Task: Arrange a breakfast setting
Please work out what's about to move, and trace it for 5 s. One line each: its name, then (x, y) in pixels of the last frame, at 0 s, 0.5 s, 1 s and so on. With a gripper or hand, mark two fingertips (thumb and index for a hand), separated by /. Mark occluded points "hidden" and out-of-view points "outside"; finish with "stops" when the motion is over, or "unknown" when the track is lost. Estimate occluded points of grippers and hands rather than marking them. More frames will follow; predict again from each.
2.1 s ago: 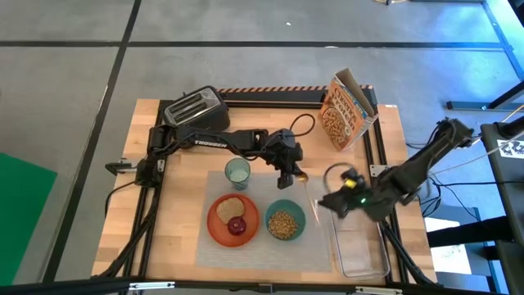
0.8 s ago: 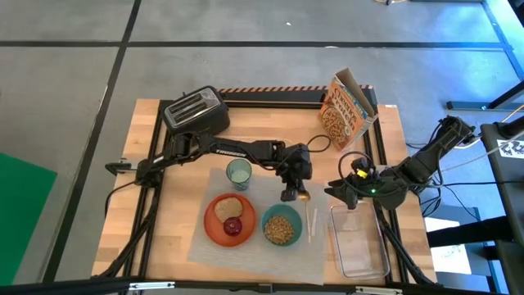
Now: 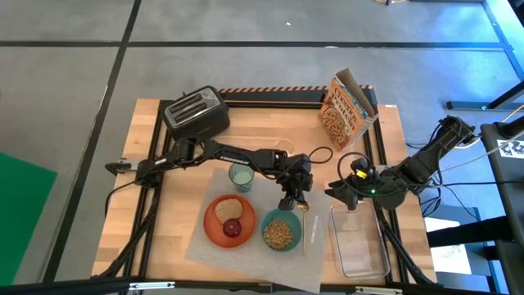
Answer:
gray placemat: (258, 229) (258, 229) (258, 229) (258, 229) (258, 229) (258, 229) (259, 228) (264, 224) (268, 221) stops
gold spoon: (304, 225) (305, 229) (304, 235) (303, 235) (303, 235) (303, 235) (303, 231) (306, 222) (310, 216) stops
teal bowl of cereal: (281, 229) (281, 229) (281, 229) (281, 229) (281, 229) (281, 229) (281, 227) (284, 220) (288, 216) stops
robot's left gripper: (304, 202)/(304, 203) (306, 208)/(306, 209) (306, 211)/(306, 212) (307, 199)/(305, 205) (285, 167)/(285, 173) (251, 135)/(253, 142) (240, 128)/(242, 135) (233, 130)/(236, 136) (231, 129)/(234, 135) (224, 154)/(226, 160) (212, 172)/(215, 176)
robot's right gripper: (325, 191)/(329, 185) (325, 193)/(329, 187) (326, 198)/(329, 192) (328, 193)/(334, 187) (322, 188)/(322, 188) (310, 197)/(310, 197) (316, 194)/(316, 194) (313, 177)/(313, 177) (310, 175)/(310, 175) (316, 189)/(316, 189) (312, 189)/(312, 189)

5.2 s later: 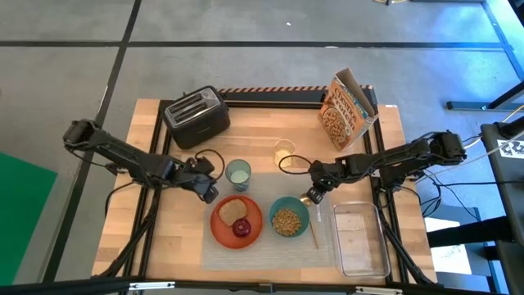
robot's left gripper: (215, 179)/(217, 182) (211, 184)/(212, 184) (210, 179)/(210, 179) (211, 181)/(211, 181) (220, 158)/(220, 158) (218, 149)/(218, 149) (203, 154)/(203, 154) (195, 160)/(195, 160) (203, 168)/(203, 168) (207, 173)/(207, 173) (207, 176)/(207, 176)
robot's right gripper: (312, 189)/(312, 189) (315, 188)/(315, 188) (315, 187)/(315, 187) (309, 183)/(309, 183) (296, 168)/(296, 168) (327, 156)/(327, 156) (326, 161)/(326, 161) (330, 161)/(330, 161) (328, 165)/(328, 165) (327, 168)/(327, 168) (326, 169)/(326, 169)

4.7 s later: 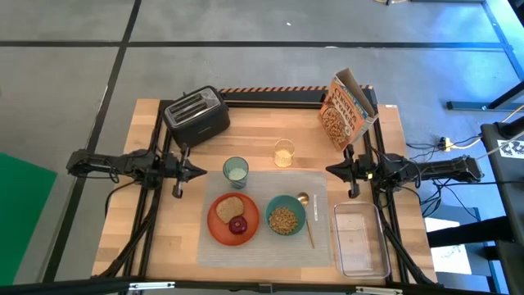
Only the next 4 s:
human hand: outside outside outside outside outside (481, 173)/(465, 161) (481, 174)/(466, 161) (485, 185)/(469, 174) outside

